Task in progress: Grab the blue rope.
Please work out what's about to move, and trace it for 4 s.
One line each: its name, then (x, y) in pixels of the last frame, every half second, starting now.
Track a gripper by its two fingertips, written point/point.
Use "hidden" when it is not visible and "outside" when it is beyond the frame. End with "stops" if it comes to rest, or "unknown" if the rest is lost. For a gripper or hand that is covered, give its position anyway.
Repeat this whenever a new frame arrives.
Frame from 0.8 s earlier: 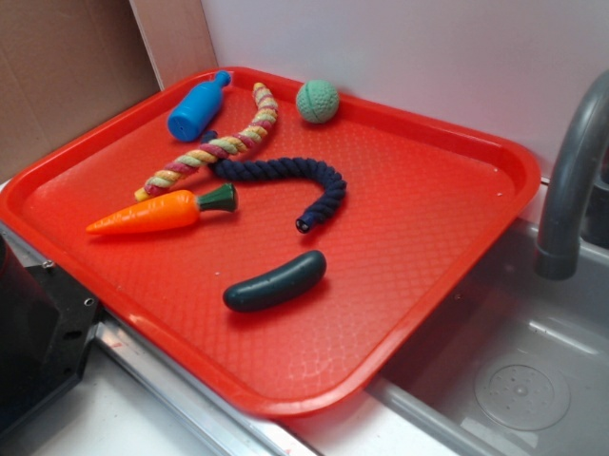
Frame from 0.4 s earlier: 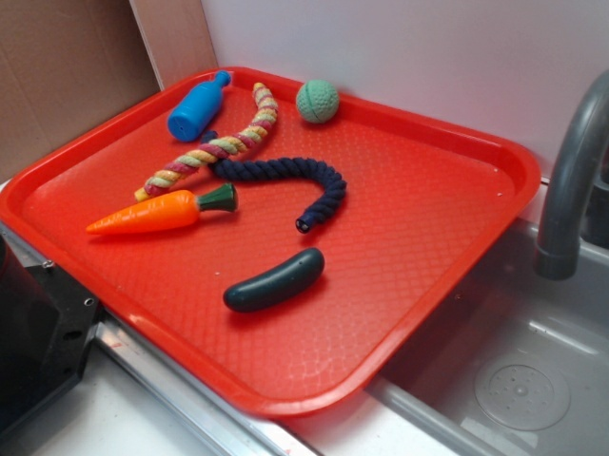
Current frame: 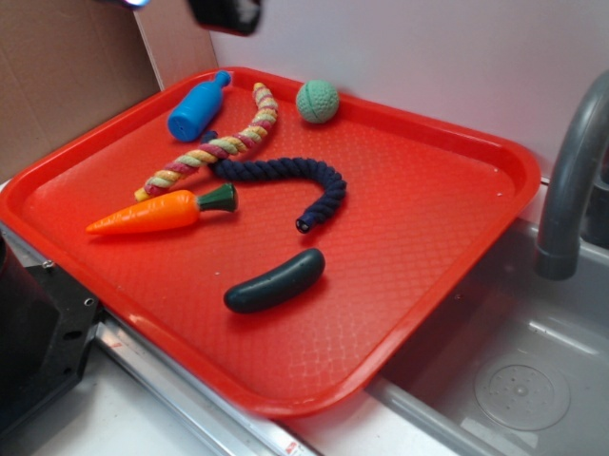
dark blue rope: (288, 170) (288, 170) (288, 170) (288, 170) (288, 170) (288, 171) (269, 173) (223, 91) (195, 42)
multicolored rope: (222, 147) (222, 147) (222, 147) (222, 147) (222, 147) (220, 148) (214, 148) (251, 155) (273, 159)
orange toy carrot: (166, 211) (166, 211) (166, 211) (166, 211) (166, 211) (166, 211) (166, 211) (161, 222) (159, 229)
robot's right gripper: (144, 8)/(228, 24) (191, 22)/(282, 34) (225, 44)/(314, 52) (291, 128)/(374, 124) (290, 175)/(366, 168) (285, 193)/(356, 183) (303, 182)/(337, 183) (260, 50)/(286, 61) outside

